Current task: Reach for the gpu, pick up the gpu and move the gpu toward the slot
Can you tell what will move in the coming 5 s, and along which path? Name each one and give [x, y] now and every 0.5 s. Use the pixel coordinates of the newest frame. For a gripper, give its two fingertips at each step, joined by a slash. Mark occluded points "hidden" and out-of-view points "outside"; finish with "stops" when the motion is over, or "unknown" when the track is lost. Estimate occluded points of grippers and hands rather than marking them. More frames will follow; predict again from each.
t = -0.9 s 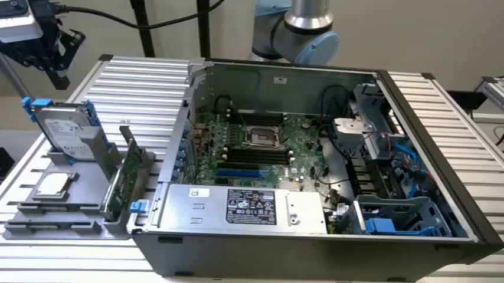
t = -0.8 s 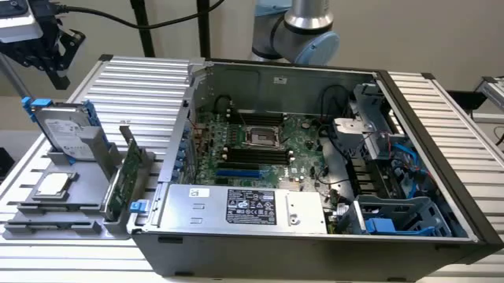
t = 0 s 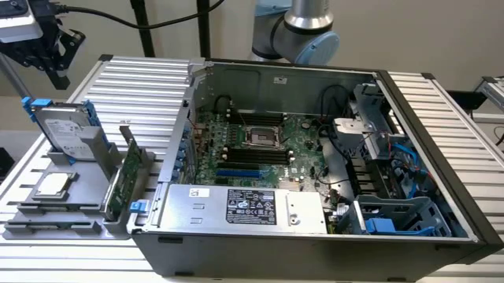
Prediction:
black two-finger gripper: [59, 88]/[65, 86] [61, 93]/[67, 91] [63, 97]/[69, 95] [64, 101]/[71, 100] [66, 106]/[73, 104] [68, 112]/[75, 110] [72, 119]/[79, 117] [77, 126]/[84, 124] [85, 132]/[92, 131] [90, 137]/[97, 135] [90, 137]/[97, 135]

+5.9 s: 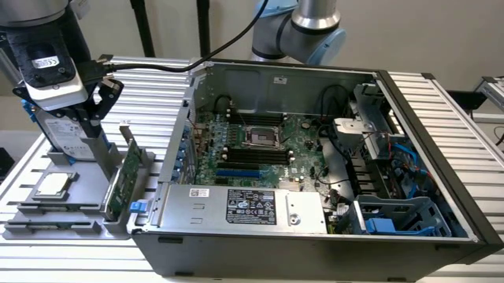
black two-finger gripper: [90, 137]/[97, 135] [88, 138]/[100, 137] [86, 140]/[103, 139] [84, 142]/[106, 141] [85, 145]/[108, 145] [87, 148]/[110, 148] [89, 152]/[113, 152] [91, 156]/[114, 156] [93, 160]/[116, 160] [95, 163]/[118, 163] [97, 166]/[120, 166]

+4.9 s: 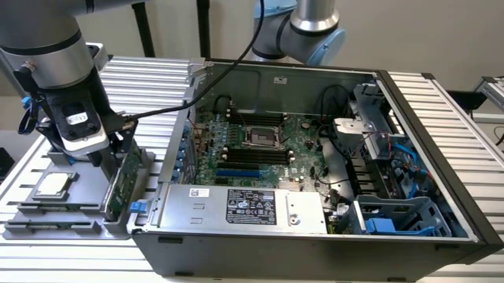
black two-finger gripper: [97, 166]/[120, 166] [99, 169]/[121, 169] [101, 172]/[123, 172] [103, 175]/[124, 175] [104, 178]/[126, 178] [106, 179]/[127, 179] [106, 181]/[127, 181] [109, 181]/[126, 181] stops

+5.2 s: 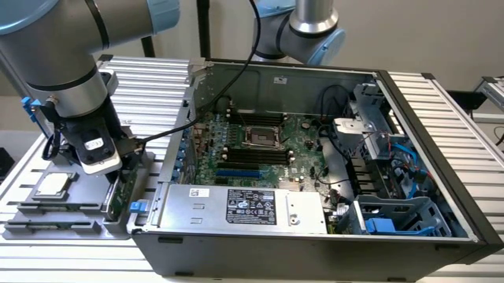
green graphics card: [124, 178] [123, 178] [122, 178] [122, 178] [121, 178] [121, 177] [119, 175] [117, 171] [114, 165] [111, 160] [110, 153]
black two-finger gripper: [113, 182]/[124, 182] [112, 182]/[124, 182] [112, 182]/[124, 182] [111, 182]/[123, 182] [111, 181]/[123, 181] [111, 181]/[122, 181] [109, 178]/[121, 178] [107, 172]/[119, 172] [104, 164]/[116, 164] [102, 155]/[115, 155] [101, 145]/[114, 145]

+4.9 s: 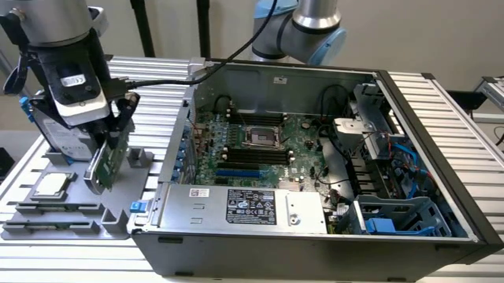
green graphics card: [109, 155] [111, 146] [117, 137] [125, 129] [136, 121] [151, 115] [167, 113] [184, 113] [200, 113] [218, 113] [236, 111]
black two-finger gripper: [101, 147]/[113, 147] [102, 138]/[116, 138] [108, 127]/[121, 127] [117, 116]/[131, 116] [129, 106]/[143, 105] [145, 100]/[160, 99] [162, 97]/[177, 97] [179, 97]/[194, 97] [196, 97]/[211, 97] [214, 98]/[228, 98] [231, 97]/[245, 98]

